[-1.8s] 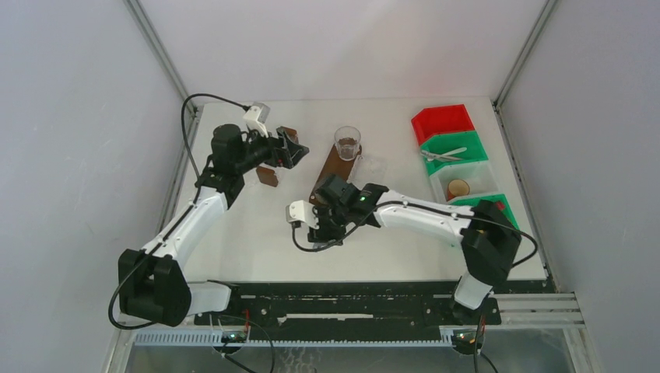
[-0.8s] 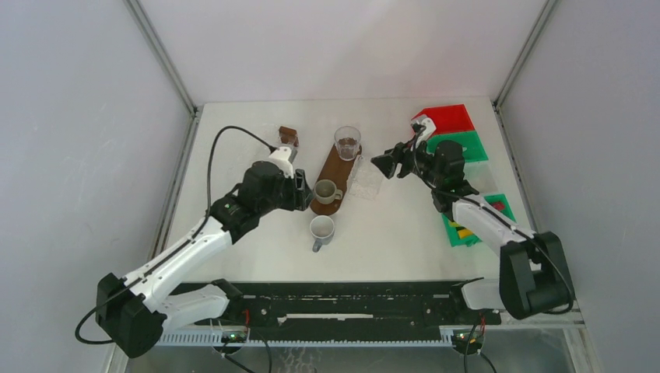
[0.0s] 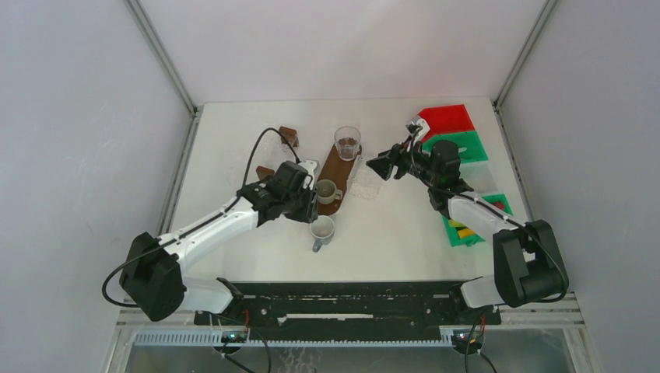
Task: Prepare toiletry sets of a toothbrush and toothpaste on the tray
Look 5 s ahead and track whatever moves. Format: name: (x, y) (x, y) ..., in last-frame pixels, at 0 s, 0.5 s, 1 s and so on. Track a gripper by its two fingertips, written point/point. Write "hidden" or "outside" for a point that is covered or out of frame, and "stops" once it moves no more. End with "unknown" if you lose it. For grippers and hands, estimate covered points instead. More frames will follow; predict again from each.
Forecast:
pale blue-grey mug: (322, 231) (322, 231) (320, 228) (317, 224) (295, 187) (272, 149) (258, 124) (259, 122) (262, 125) stops
robot's left gripper: (307, 214)/(317, 217) (312, 222)/(315, 222) (313, 223)/(313, 223) (307, 217)/(307, 217) (289, 185)/(289, 185) (260, 141)/(260, 141) (245, 115)/(245, 115) (248, 117)/(248, 117) (251, 124)/(251, 124) stops

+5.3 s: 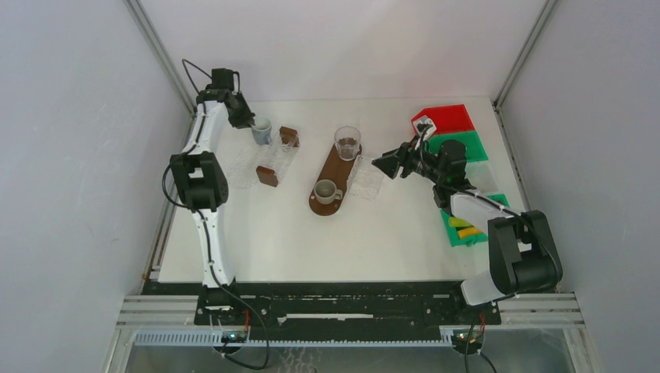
robot's left gripper: (251, 125)/(253, 124) (250, 129)/(253, 128) (251, 130)/(253, 129) (247, 130)/(254, 126) (239, 106)/(256, 98) (278, 103)/(300, 107) (309, 124)/(330, 141) (306, 129)/(327, 147) stops
robot's right gripper: (374, 160)/(383, 154) (373, 160)/(383, 154) (373, 160)/(383, 154) (373, 160)/(382, 154) (365, 163)/(376, 154) (391, 154)/(408, 146) (420, 152)/(440, 151) (440, 171)/(452, 172) (448, 177)/(455, 178) (448, 186)/(452, 187) (451, 184)/(451, 184)

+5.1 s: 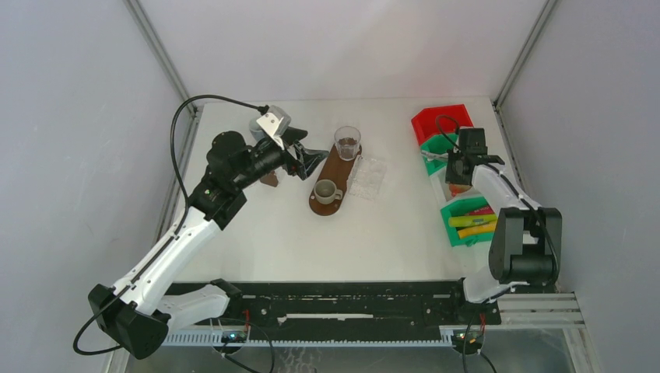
orange cup: (459, 185) hidden (361, 205) hidden hidden hidden hidden (327, 234) stops
robot's left gripper: (309, 133)/(328, 151) (307, 131)/(327, 149) (286, 132)/(312, 148) (274, 133)/(302, 147) (273, 133)/(300, 146) (273, 133)/(300, 146) (270, 140)/(296, 152) (264, 137)/(289, 144) (282, 181)/(299, 182) (303, 211)/(313, 211) (310, 226)/(320, 227)
robot's right gripper: (451, 180)/(451, 180) (440, 165)/(440, 165) (367, 201)/(367, 201) (332, 233)/(332, 233) (326, 243)/(326, 243) (324, 251)/(323, 239) (325, 243)/(326, 227) (354, 198)/(363, 185) (350, 182)/(361, 173) (357, 184)/(368, 175) (356, 184)/(367, 175)

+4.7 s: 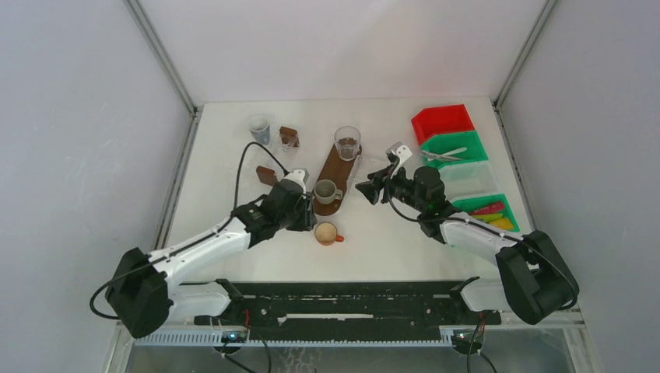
orange cup: (327, 234) (326, 234) (324, 236) (288, 196) (263, 170) (244, 151) (242, 160) stops
robot's left gripper: (306, 219)/(316, 220) (312, 229)/(321, 230) (317, 233)/(317, 233) (285, 202)/(285, 202) (237, 158)/(237, 158) (228, 144)/(228, 144) (235, 165)/(235, 165) (235, 166)/(235, 166) (232, 169)/(235, 165) (220, 162)/(230, 148) (236, 140)/(251, 126)

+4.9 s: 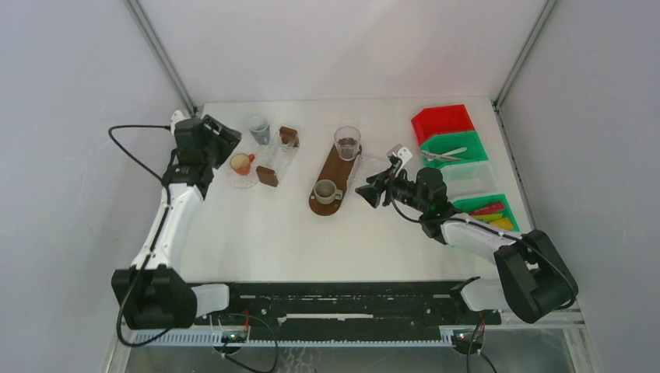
yellow-green toothpaste tube: (475, 219) (475, 219) (475, 219) (475, 219) (475, 219) (475, 219) (475, 218) (475, 216) (475, 213) (474, 205) (456, 181)
robot's left gripper: (227, 149)/(239, 133) (283, 118)/(306, 122) (330, 104)/(352, 129) (335, 125)/(357, 151) (336, 127)/(358, 154) (337, 126)/(359, 153) (336, 126)/(357, 153) (335, 125)/(356, 152) (335, 125)/(356, 152) (336, 127)/(357, 154) (347, 138)/(364, 165)
robot's right gripper: (356, 188)/(366, 178) (370, 183)/(389, 169) (407, 160)/(430, 155) (421, 166)/(444, 167) (461, 188)/(476, 207) (468, 198)/(478, 219) (472, 211)/(478, 224) (469, 211)/(474, 225) (467, 215)/(469, 222) (473, 204)/(475, 210) (447, 176)/(450, 178)

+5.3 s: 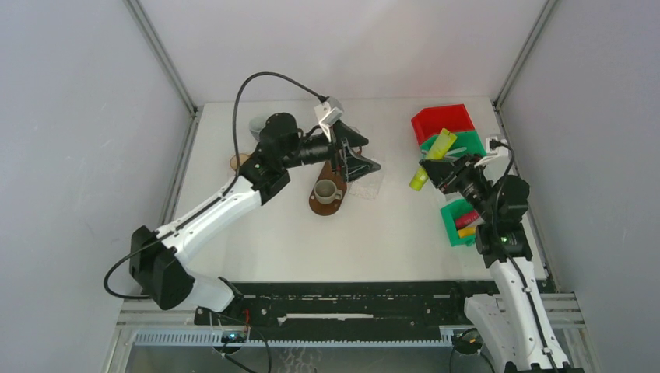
yellow-green toothpaste tube: (433, 159) (432, 147) (427, 140) (421, 140) (417, 144) (416, 151) (410, 157) (403, 160) (395, 157) (387, 154) (382, 152)
robot's left gripper: (369, 142)/(380, 165) (394, 148)/(396, 163) (409, 155)/(407, 168) (412, 160)/(411, 168) (411, 163)/(410, 168) (409, 171)/(408, 176) (401, 176)/(400, 182) (395, 168)/(395, 180) (380, 149)/(383, 172) (373, 147)/(378, 167) (372, 142)/(378, 162)
robot's right gripper: (423, 159)/(426, 159) (421, 149)/(424, 147) (412, 143)/(415, 140) (406, 144)/(409, 141) (403, 145)/(406, 142) (404, 147)/(410, 142) (413, 145)/(417, 143) (413, 143)/(413, 143) (412, 132)/(412, 132) (392, 132)/(392, 132) (383, 135)/(383, 135)

